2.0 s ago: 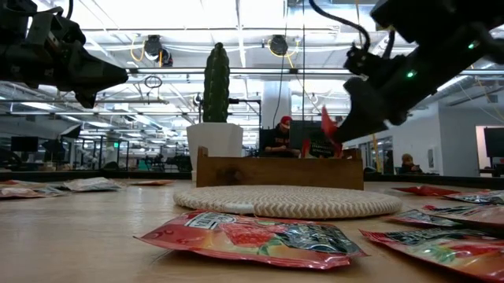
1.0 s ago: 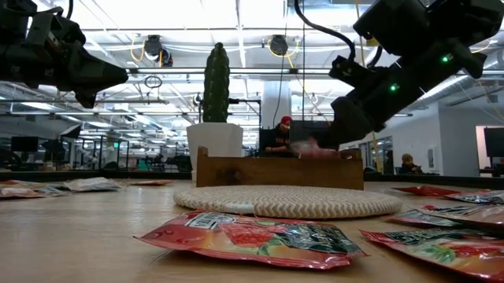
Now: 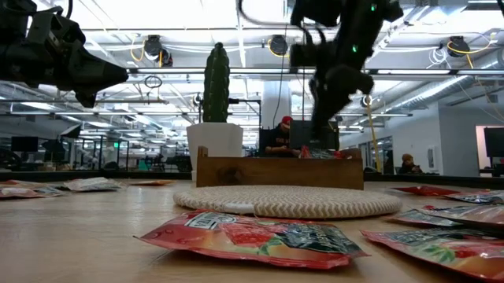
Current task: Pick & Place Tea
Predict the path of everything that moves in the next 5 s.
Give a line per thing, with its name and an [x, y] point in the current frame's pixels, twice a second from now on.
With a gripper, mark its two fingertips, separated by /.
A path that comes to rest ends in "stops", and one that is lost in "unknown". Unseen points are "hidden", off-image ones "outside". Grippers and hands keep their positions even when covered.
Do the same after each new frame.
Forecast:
red tea packet 1: [321, 163] [324, 165] [325, 166] [331, 166] [333, 165] [333, 164] [333, 164] [333, 164] [334, 163] stops
wooden box: [280, 172] [280, 172] [281, 172] [286, 173] [289, 173] [289, 173] [289, 173] [289, 173] [290, 173] stops
robot's right gripper: [311, 143]/[311, 143] [327, 171]/[327, 171] [331, 173]/[331, 173] [334, 195]/[334, 195] [326, 178]/[326, 178] [321, 166]/[321, 166] [325, 178]/[325, 178] [323, 185]/[323, 185] [324, 186]/[324, 186] [323, 180]/[323, 180] [323, 176]/[323, 176]

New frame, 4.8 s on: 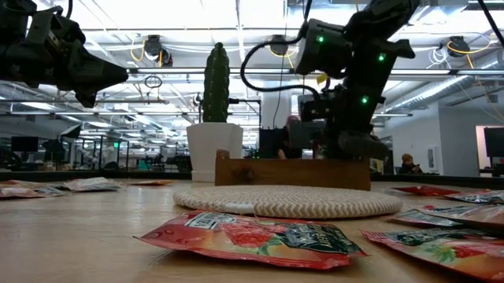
red tea packet 2: [426, 191] [426, 191] [426, 191] [426, 191] [426, 191] [426, 191] [426, 191] [427, 191] [429, 191] [431, 191] [449, 190]
robot's right gripper: [323, 176]/[323, 176] [323, 175]/[323, 175] [307, 137]/[307, 137] [275, 149]/[275, 149] [265, 176]/[265, 176] [263, 175]/[263, 175] [284, 133]/[284, 133] [403, 140]/[404, 141] [404, 178]/[425, 186] [440, 219]/[457, 216] [462, 219]/[471, 214]

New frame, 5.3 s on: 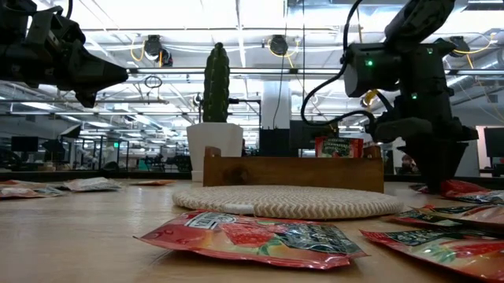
red tea packet 2: [448, 188] [414, 161] [376, 154] [338, 146] [334, 150] [338, 158] [340, 161] [341, 162] [347, 165] stops
robot's right gripper: [464, 217]/[467, 215] [396, 160]/[396, 160] [329, 109]/[329, 109] [322, 143]/[322, 143] [319, 143]/[324, 142] [298, 106]/[303, 102] [324, 128]/[324, 128] [340, 163]/[340, 163] [345, 181]/[345, 181] [349, 192]/[349, 192] [344, 189]/[344, 189]

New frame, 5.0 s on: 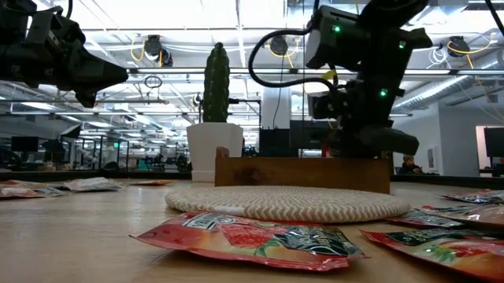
red tea packet 3: [480, 197] [480, 197] [480, 197] [480, 197] [480, 197] [480, 197] [480, 197] [480, 197] [480, 196] [476, 192] [434, 168]
robot's right gripper: [344, 189]/[344, 189] [340, 181]/[340, 181] [336, 173]/[336, 173] [335, 167]/[335, 167] [324, 124]/[324, 124] [342, 124]/[339, 121] [475, 186]/[444, 180] outside/[470, 218] outside/[480, 222] [487, 224]/[483, 223] [450, 198]/[450, 198]

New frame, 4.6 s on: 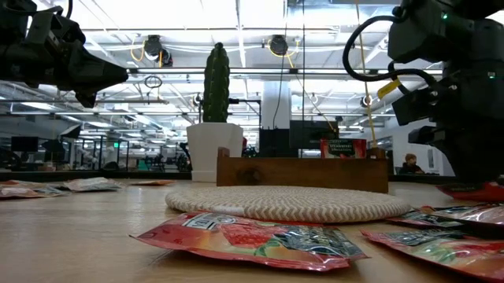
red tea packet 3: [476, 191] [424, 162] [372, 134] [339, 123] [338, 142] [341, 156] stops
robot's right gripper: [482, 223]/[481, 223] [418, 172]/[418, 172] [339, 106]/[339, 106] [335, 129]/[335, 129] [333, 133]/[336, 133] [331, 133]/[338, 130] [312, 106]/[315, 104] [330, 128]/[325, 127] [323, 143]/[317, 140] [334, 154]/[329, 151] [335, 151]/[335, 151]

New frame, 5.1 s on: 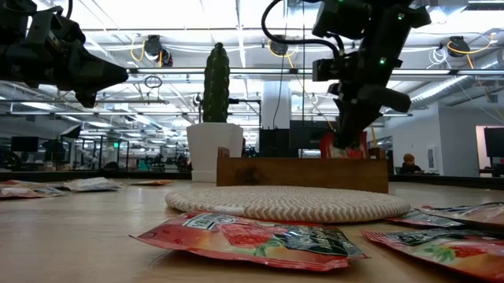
red tea packet 4: [432, 219] [432, 219] [432, 219] [432, 219] [432, 219] [432, 219] [432, 219] [456, 215] [454, 206] [450, 200] [454, 203]
robot's right gripper: [334, 150]/[334, 149] [332, 148]/[331, 148] [318, 142]/[317, 139] [329, 133]/[317, 135] [414, 174]/[380, 181] [465, 179]/[413, 180] [443, 204]/[413, 203] [462, 243]/[461, 243] [445, 225]/[445, 225] [419, 164]/[416, 163] [455, 220]/[441, 215]

